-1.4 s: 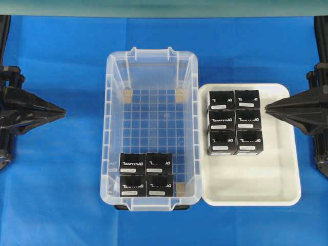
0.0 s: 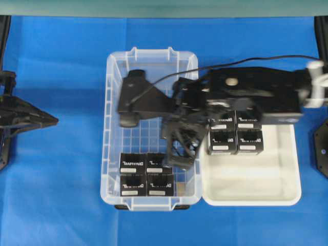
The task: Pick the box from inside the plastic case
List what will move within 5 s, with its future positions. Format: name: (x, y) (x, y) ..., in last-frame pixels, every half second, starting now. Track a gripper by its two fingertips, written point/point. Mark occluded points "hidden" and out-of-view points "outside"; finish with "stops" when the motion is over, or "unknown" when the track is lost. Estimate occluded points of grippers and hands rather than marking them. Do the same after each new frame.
black Dynamixel box: (159, 163) (159, 163) (159, 163) (159, 163) (160, 161) (160, 147) (163, 138) (179, 112) (196, 98) (215, 138) (231, 170)
black Dynamixel box: (160, 186) (160, 186) (160, 186) (160, 186) (161, 185) (161, 176) stops
robot's left gripper: (49, 114)/(49, 114) (46, 111)/(46, 111) (45, 113)/(45, 113) (45, 112)/(45, 112) (44, 111)/(44, 111) (45, 110)/(45, 110) (45, 108)/(45, 108) (41, 105)/(41, 105) (39, 102)/(39, 102) (40, 94)/(40, 94) (40, 94)/(40, 94)
robot's right gripper: (165, 139)/(165, 138) (151, 155)/(151, 137) (156, 165)/(154, 131) (155, 179)/(153, 146) (154, 178)/(153, 146) (157, 165)/(155, 134) (147, 151)/(146, 132) (141, 106)/(141, 84) (200, 109)/(198, 82) (234, 160)/(232, 135) (227, 183)/(223, 161)

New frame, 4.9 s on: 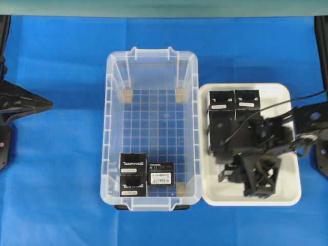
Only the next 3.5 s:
black Dynamixel box: (232, 170) (229, 170) (227, 170) stops
robot's left gripper: (40, 95)/(40, 95) (37, 93)/(37, 93) (36, 93)/(36, 93) (35, 93)/(35, 93) (33, 92)/(33, 92) (33, 94)/(33, 94) (33, 94)/(33, 94) (34, 97)/(34, 97)
robot's right gripper: (231, 180)/(228, 158) (219, 182)/(215, 161) (220, 180)/(216, 159) (219, 180)/(217, 159) (216, 184)/(216, 152) (216, 169)/(215, 133) (242, 148)/(237, 107) (268, 138)/(260, 96)

